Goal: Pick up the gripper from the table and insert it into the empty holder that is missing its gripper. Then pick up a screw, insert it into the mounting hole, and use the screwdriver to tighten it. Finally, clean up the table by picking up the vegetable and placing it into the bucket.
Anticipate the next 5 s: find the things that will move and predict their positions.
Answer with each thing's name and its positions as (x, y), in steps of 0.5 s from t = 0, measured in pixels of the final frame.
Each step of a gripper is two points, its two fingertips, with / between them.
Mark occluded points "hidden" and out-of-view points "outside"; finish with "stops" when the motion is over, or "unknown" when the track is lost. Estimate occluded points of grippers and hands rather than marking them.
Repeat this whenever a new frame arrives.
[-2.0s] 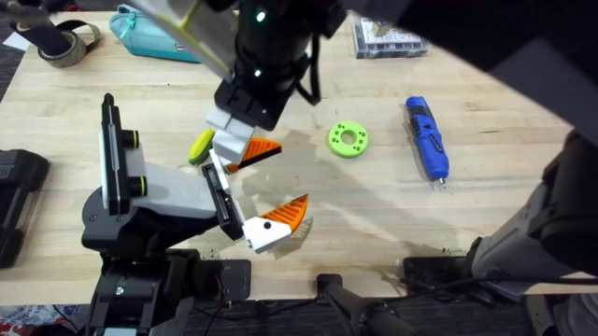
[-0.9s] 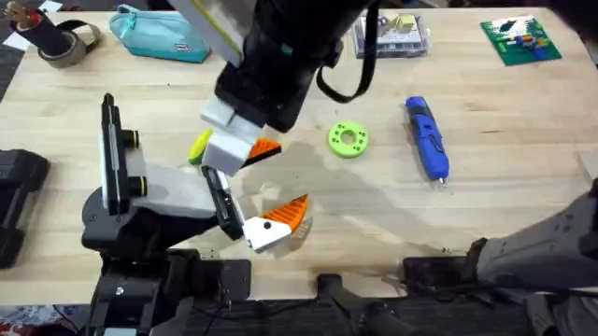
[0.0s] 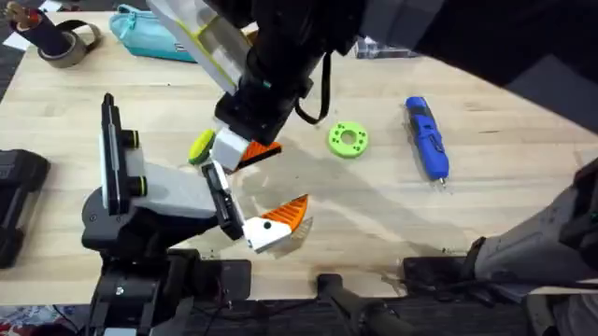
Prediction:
robot's right gripper: (232, 156)/(250, 131) (235, 151)/(246, 135) (237, 147)/(240, 143) (238, 145)/(238, 145) (244, 144)/(244, 144) (244, 141)/(244, 141) (243, 143)/(243, 143) (242, 146)/(242, 146) (239, 145)/(239, 145) (233, 143)/(233, 143) (237, 134)/(237, 134)

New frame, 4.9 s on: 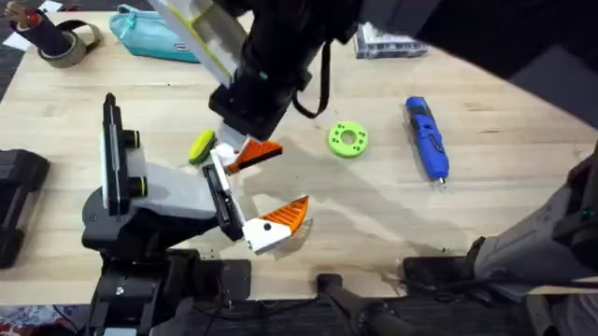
robot's right gripper: (237, 140)/(237, 140) (233, 95)/(233, 95) (234, 130)/(234, 130) (230, 144)/(230, 144) (233, 143)/(233, 143) (234, 143)/(234, 143) (235, 144)/(235, 144) stops

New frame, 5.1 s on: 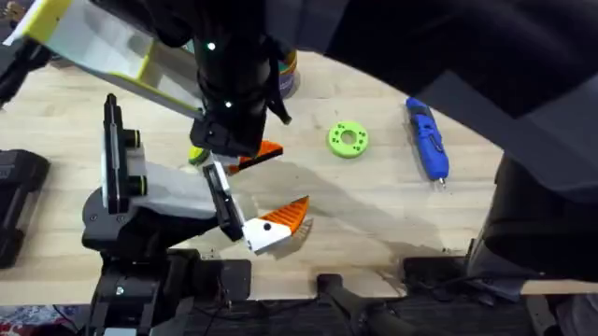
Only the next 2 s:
robot's right gripper: (235, 149)/(235, 149) (237, 152)/(237, 152) (237, 153)/(237, 153) (236, 171)/(249, 117) (227, 161)/(244, 105)

